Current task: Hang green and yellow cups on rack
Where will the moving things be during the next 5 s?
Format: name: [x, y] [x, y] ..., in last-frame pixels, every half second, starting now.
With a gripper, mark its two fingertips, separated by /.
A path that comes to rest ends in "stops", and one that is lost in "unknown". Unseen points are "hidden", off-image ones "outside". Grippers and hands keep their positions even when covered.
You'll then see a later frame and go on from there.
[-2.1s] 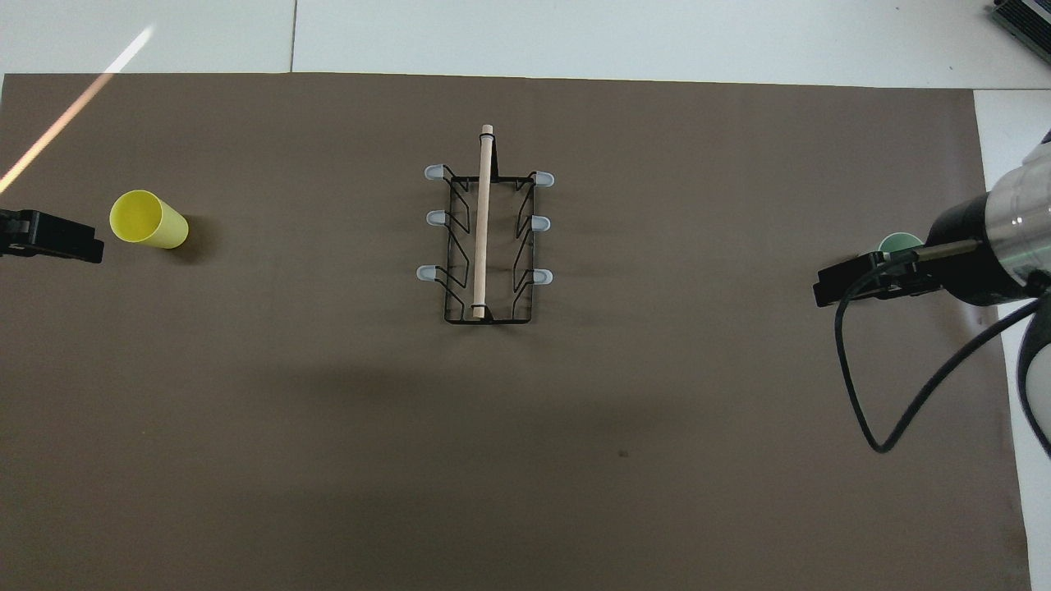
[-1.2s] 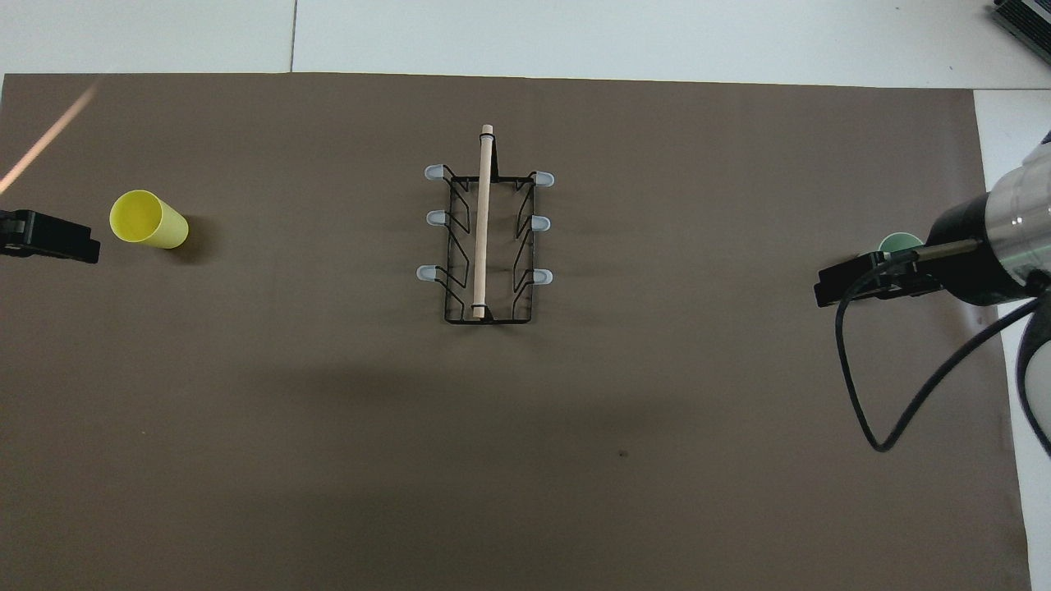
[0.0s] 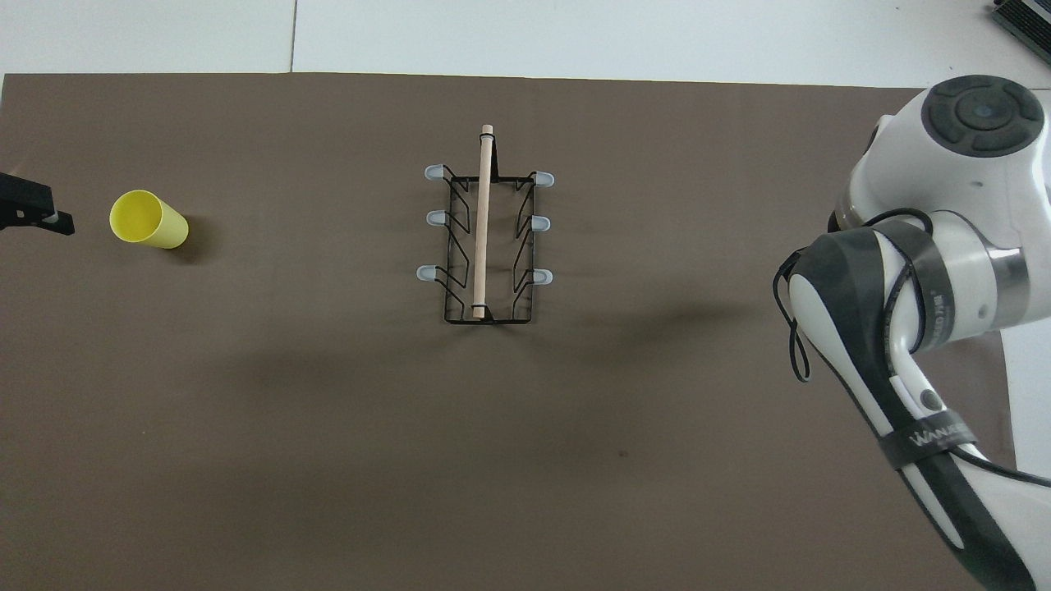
yellow cup: [149, 218] [149, 218] [149, 218] [149, 218] [149, 218] [149, 218] [151, 217] [151, 216] [156, 210] [165, 195] [140, 161]
pale green cup: hidden hidden hidden [892, 261] [892, 261] [892, 261] [902, 268] stops
robot's left gripper: [56, 216]/outside [44, 160]/[15, 230] [50, 153]/[49, 222] [46, 169]/[58, 228] [83, 183]/[98, 236] [111, 195]/[127, 246] [115, 196]/[138, 245] [137, 202]/[169, 243] [149, 194]/[184, 233] [173, 182]/[198, 208] [134, 145]/[159, 181]
robot's right gripper: [871, 245]/[805, 277] [874, 253]/[824, 301] [894, 243]/[872, 306] [855, 241]/[860, 301] [842, 237]/[855, 293] [869, 242]/[882, 297] [880, 250]/[894, 303] [879, 247]/[895, 300] [891, 240]/[909, 293] [899, 246]/[912, 283] [894, 246]/[905, 283]

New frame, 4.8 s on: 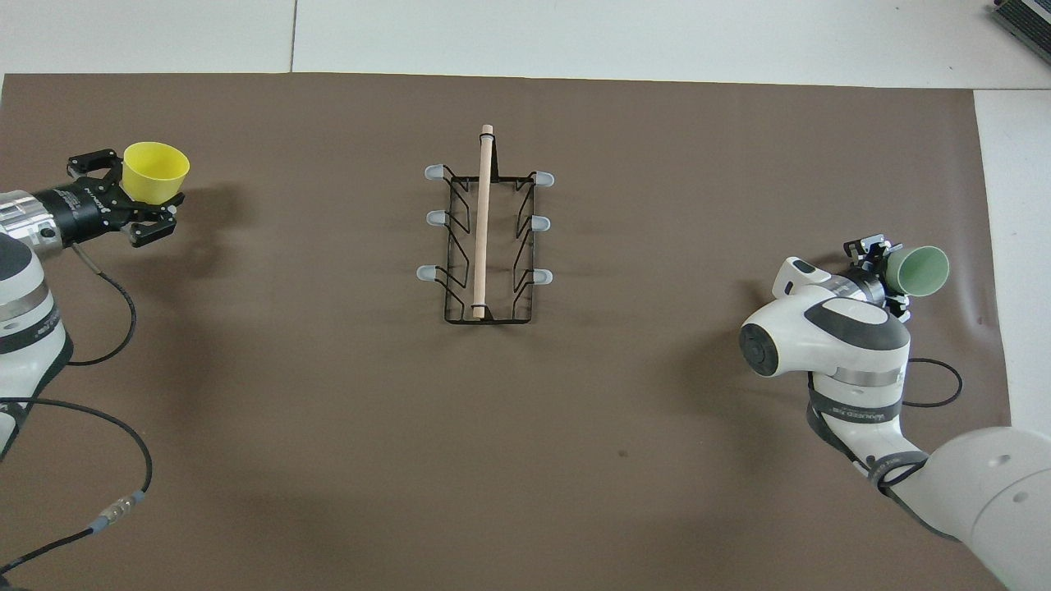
yellow cup: [154, 172] [126, 150] [104, 145] [184, 177] [263, 210] [335, 236] [392, 249] [404, 262] [420, 270] [438, 277] [444, 277]
pale green cup: [915, 271] [903, 271] [892, 274] [830, 279] [781, 274] [758, 259] [717, 263] [624, 292] [587, 297] [549, 271] [536, 260]
robot's left gripper: [154, 165]/[180, 194] [118, 131]/[139, 173] [121, 133]/[125, 182] [220, 156]/[199, 199] [305, 191]/[268, 221] [378, 219]/[337, 240] [393, 212]/[355, 236] [410, 230]/[372, 252] [430, 238]/[393, 259] [444, 229]/[391, 264] [415, 184]/[363, 226]
robot's right gripper: [898, 246]/[911, 283] [884, 246]/[890, 285] [837, 252]/[833, 295] [790, 267]/[776, 310] [766, 244]/[746, 291] [742, 221]/[722, 272] [701, 227]/[678, 282] [611, 263]/[584, 311] [578, 266]/[549, 309] [545, 240]/[515, 282] [536, 230]/[508, 270]

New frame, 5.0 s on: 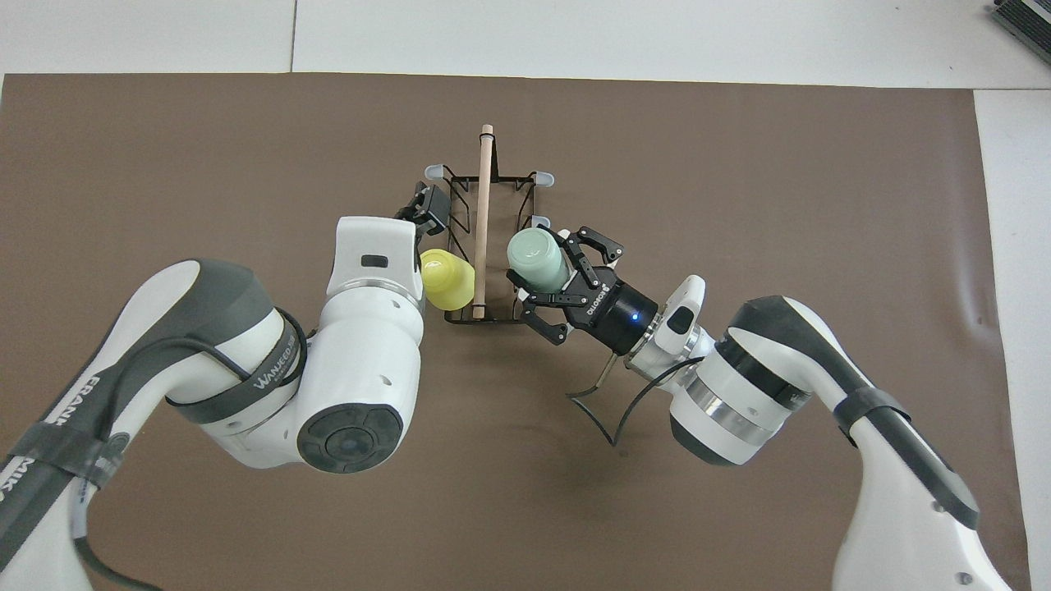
pale green cup: [537, 259] [529, 262] [529, 272] [532, 282] stops
robot's left gripper: [420, 191]/[368, 231] [361, 128]/[311, 179] [291, 108]/[227, 153] [184, 151]/[100, 173] [124, 227]/[31, 232] [79, 247]/outside [79, 252]/outside [84, 262]/outside stops
robot's right gripper: [538, 231]/[509, 271] [529, 233]/[501, 271] [527, 246]/[501, 282] [529, 254]/[504, 290] [542, 257]/[507, 306] [546, 270]/[512, 317] [555, 286]/[522, 330] [570, 294]/[538, 338] [576, 294]/[544, 337] [595, 278]/[562, 326] [628, 229]/[602, 287]

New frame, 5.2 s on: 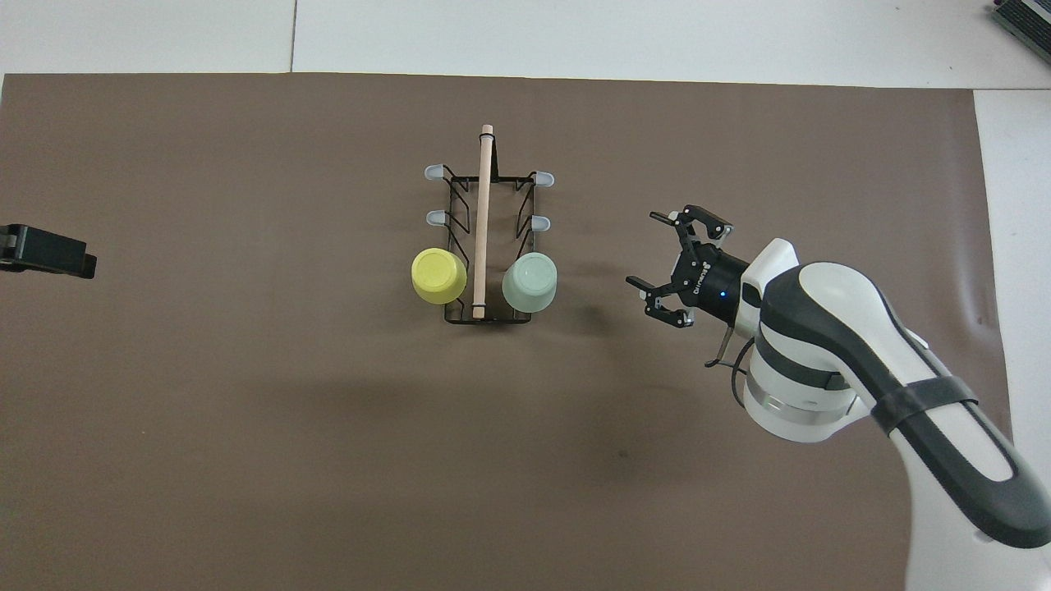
robot's right gripper: [650, 219]/[627, 277] [714, 196]/[705, 257] [768, 210]/[766, 279] [850, 275]/[833, 344] [934, 334]/[879, 375] [939, 344]/[868, 371] [966, 326]/[890, 346] [962, 295]/[885, 313] [943, 297]/[863, 308] [954, 296]/[874, 306] [954, 292]/[874, 302]

